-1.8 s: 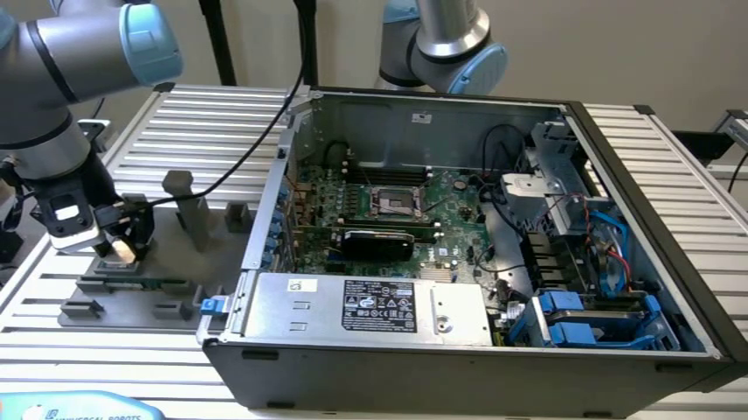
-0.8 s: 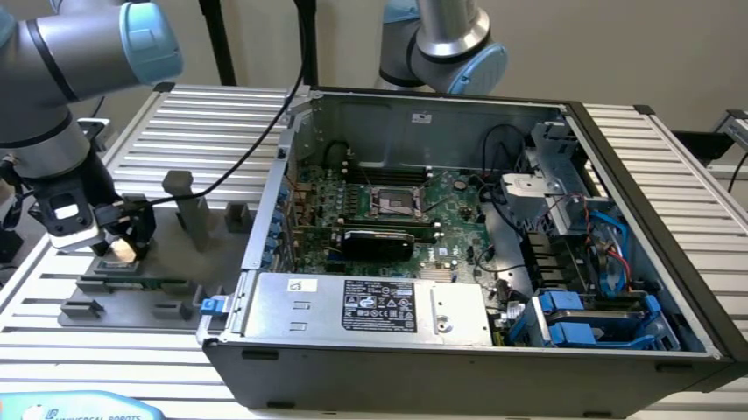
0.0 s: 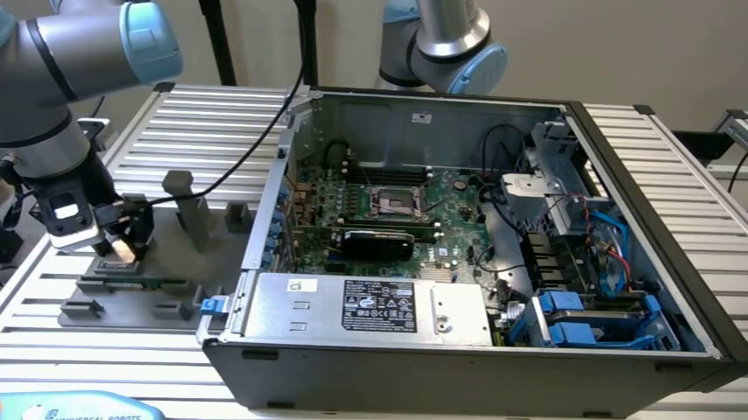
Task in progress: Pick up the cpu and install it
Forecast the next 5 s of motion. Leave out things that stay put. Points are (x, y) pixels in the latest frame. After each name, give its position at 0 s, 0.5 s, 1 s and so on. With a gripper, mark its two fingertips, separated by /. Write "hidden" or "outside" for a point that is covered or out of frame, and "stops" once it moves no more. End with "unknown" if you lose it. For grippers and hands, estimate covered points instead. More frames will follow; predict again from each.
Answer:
square silver CPU: (123, 253) (121, 251) (118, 248) (110, 239) (104, 229) (97, 217) (92, 205) (93, 192) (98, 179) (107, 165) (120, 153)
gripper: (142, 255)/(110, 254) (142, 255)/(110, 254) (139, 251)/(107, 250) (133, 241)/(100, 240) (126, 231)/(92, 229) (120, 219)/(85, 218) (116, 208)/(79, 206) (116, 195)/(78, 194) (123, 181)/(83, 180) (133, 167)/(92, 166) (146, 153)/(104, 151)

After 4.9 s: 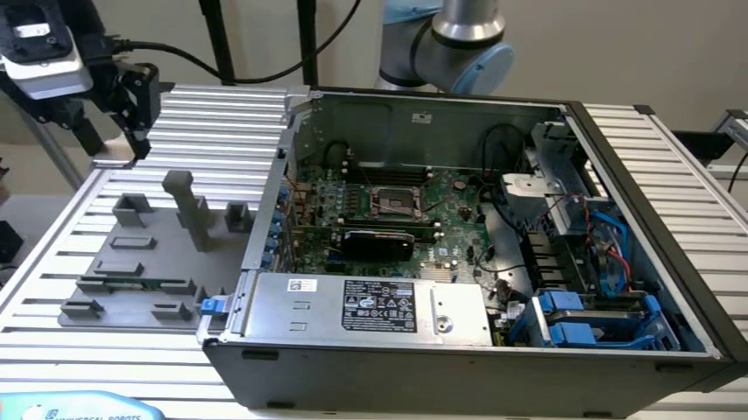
square silver CPU: (117, 154) (134, 148) (153, 144) (175, 144) (197, 143) (219, 143) (241, 143) (263, 143) (285, 142) (307, 143) (328, 143)
gripper: (143, 155)/(101, 154) (160, 147)/(117, 145) (181, 145)/(138, 143) (202, 144)/(159, 142) (223, 144)/(181, 142) (245, 144)/(203, 142) (266, 144)/(225, 142) (288, 144)/(246, 142) (309, 144)/(268, 142) (329, 144)/(288, 142) (349, 146)/(309, 144)

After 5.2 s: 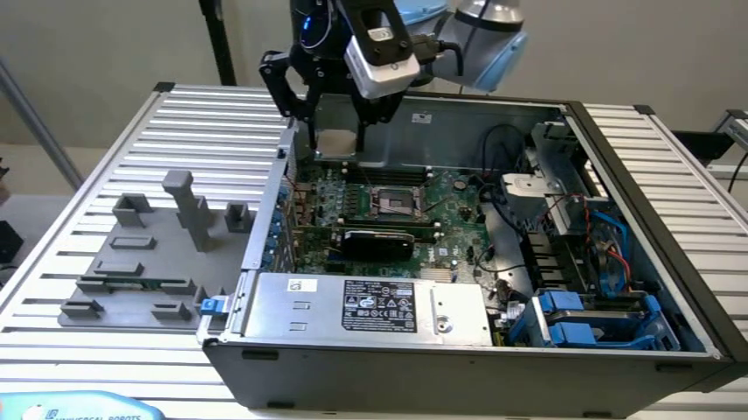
square silver CPU: (337, 144) (349, 143) (361, 142) (373, 141) (380, 140) (387, 139) (394, 139) (401, 139) stops
gripper: (358, 147)/(318, 145) (374, 148)/(336, 146) (383, 146)/(346, 144) (391, 144)/(356, 142) (399, 142)/(365, 141) (406, 141)/(373, 139) (413, 139)/(381, 138) (418, 140)/(387, 139) stops

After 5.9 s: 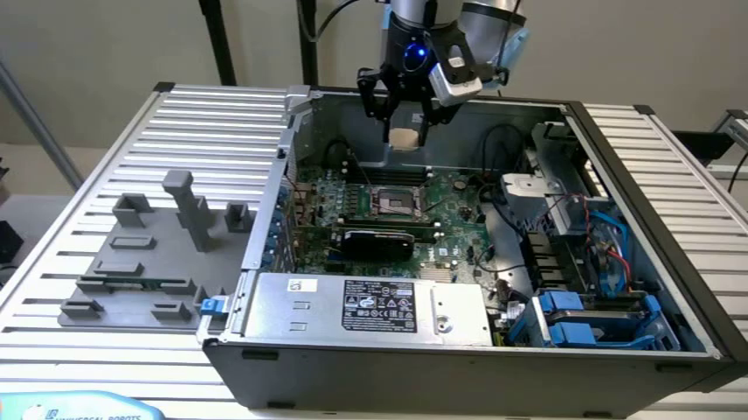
gripper: (419, 143)/(388, 140) (420, 144)/(389, 140) (421, 146)/(390, 140) (421, 147)/(391, 140) (421, 149)/(393, 140) (422, 151)/(394, 140) (422, 152)/(395, 140) (422, 154)/(397, 141) stops

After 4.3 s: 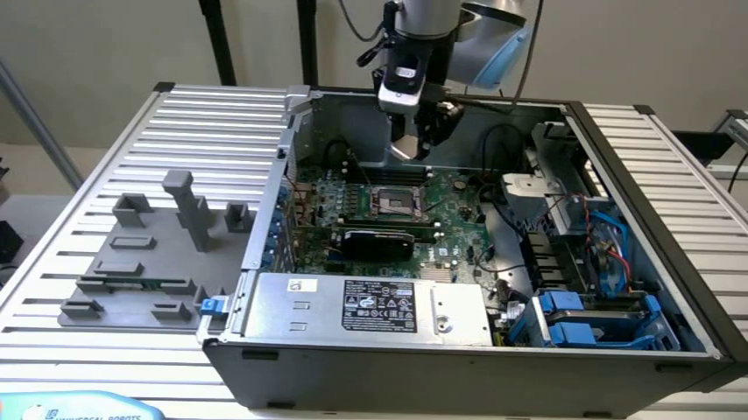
square silver CPU: (407, 148) (408, 150) (408, 151) (409, 153) (409, 155) (410, 156) (410, 158) (411, 160) (411, 162) (410, 167) (406, 172)
gripper: (421, 157)/(399, 142) (421, 159)/(401, 143) (420, 161)/(402, 144) (419, 163)/(404, 145) (418, 165)/(405, 146) (417, 167)/(407, 148) (416, 169)/(408, 149) (415, 171)/(409, 151) (413, 174)/(410, 154) (411, 177)/(411, 157) (407, 182)/(407, 162)

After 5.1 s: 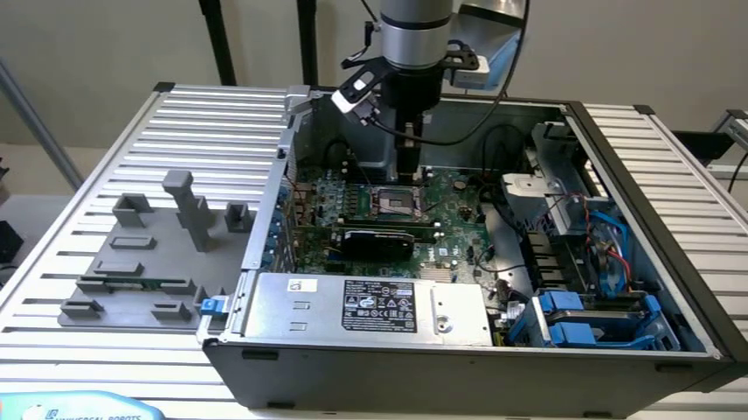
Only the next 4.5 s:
square silver CPU: (406, 173) (404, 177) (402, 181) (400, 185) (399, 190) (398, 195) stops
gripper: (406, 183)/(406, 163) (403, 187)/(403, 167) (402, 191)/(402, 170) (400, 195)/(401, 175) (398, 199)/(399, 179) (398, 203)/(398, 183) stops

